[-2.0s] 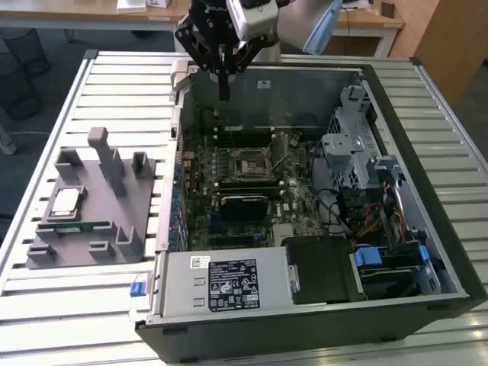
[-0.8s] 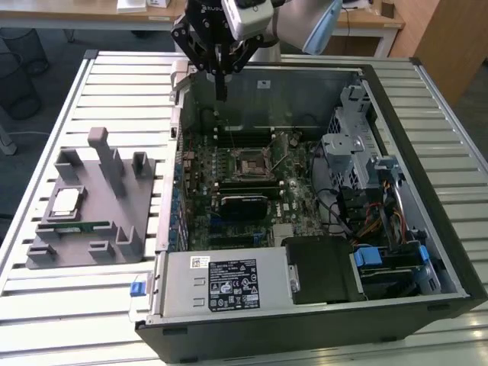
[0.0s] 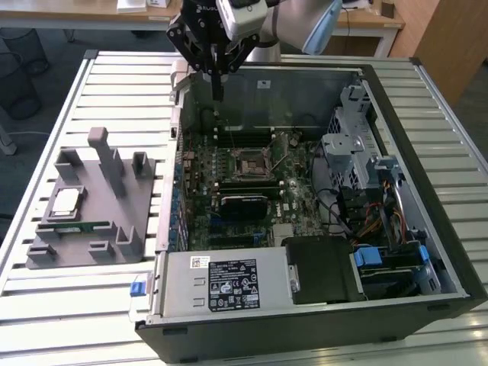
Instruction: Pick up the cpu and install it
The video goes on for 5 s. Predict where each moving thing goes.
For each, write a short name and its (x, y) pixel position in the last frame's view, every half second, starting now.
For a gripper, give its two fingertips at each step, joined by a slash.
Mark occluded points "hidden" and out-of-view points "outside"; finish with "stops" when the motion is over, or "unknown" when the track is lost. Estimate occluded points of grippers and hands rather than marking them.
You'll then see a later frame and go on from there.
black robot gripper: (217, 100)/(220, 100) (214, 100)/(218, 100) (211, 100)/(215, 100) (210, 100)/(213, 100) (207, 100)/(211, 100) (203, 100)/(207, 100) (199, 99)/(203, 99) (195, 99)/(199, 99) (191, 99)/(195, 99) (188, 99)/(191, 99) (184, 99)/(188, 99)

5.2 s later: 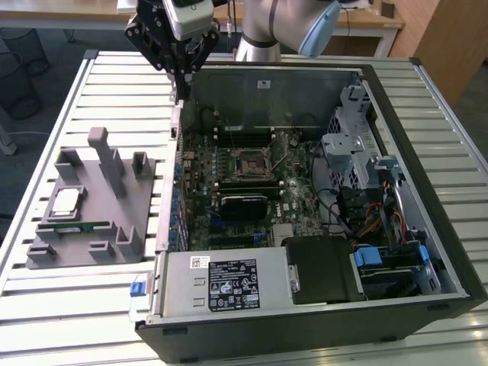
black robot gripper: (182, 99)/(186, 99) (179, 100)/(183, 100) (177, 100)/(181, 100) (174, 100)/(178, 100) (172, 100)/(176, 100) (170, 100)/(173, 100) (166, 100)/(170, 100) (163, 100)/(167, 100) (160, 100)/(164, 100) (157, 101)/(161, 100) (155, 102)/(159, 101)

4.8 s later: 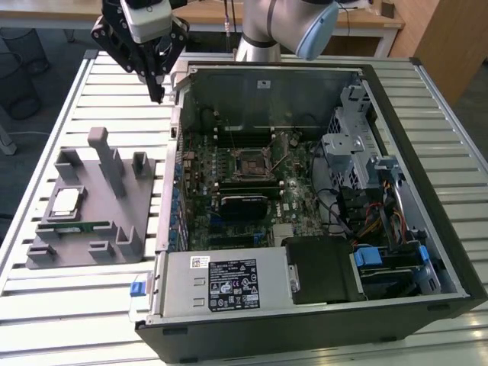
black robot gripper: (156, 101)/(160, 101) (154, 102)/(158, 102) (152, 104)/(156, 104) (151, 105)/(155, 105) (149, 107)/(153, 106) (148, 108)/(151, 107) (143, 108)/(147, 108) (138, 109)/(142, 108) (134, 109)/(137, 109) (129, 109)/(133, 109) (126, 110)/(130, 110)

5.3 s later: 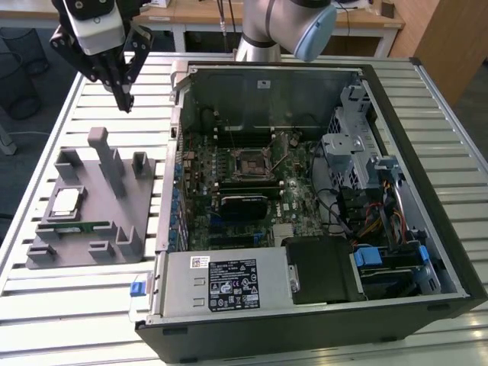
black robot gripper: (124, 110)/(128, 110) (121, 110)/(125, 110) (119, 111)/(123, 111) (116, 111)/(119, 111) (112, 112)/(116, 112) (109, 112)/(113, 112) (107, 113)/(111, 113) (104, 113)/(108, 113) (102, 114)/(106, 114) (99, 114)/(103, 114) (97, 115)/(101, 115)

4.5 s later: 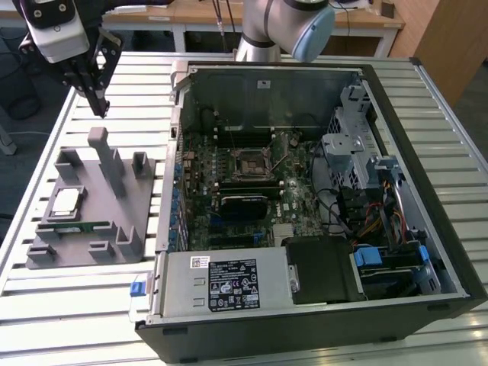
black robot gripper: (99, 114)/(103, 114) (97, 115)/(101, 115) (95, 116)/(98, 116) (93, 117)/(96, 117) (91, 118)/(95, 117) (87, 119)/(91, 118) (79, 119)/(83, 119) (72, 119)/(76, 119) (66, 119)/(70, 119) (61, 119)/(65, 119) (56, 119)/(59, 119)

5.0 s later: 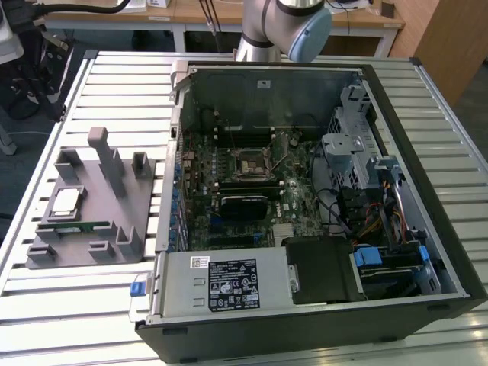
black robot gripper: (56, 119)/(59, 119) (50, 119)/(53, 119) (44, 119)/(48, 119) (38, 119)/(42, 119) (32, 119)/(36, 119) (27, 119)/(31, 119) (22, 119)/(26, 119) (17, 119)/(21, 119) (14, 119)/(18, 119) (12, 119)/(15, 119) (9, 120)/(13, 120)

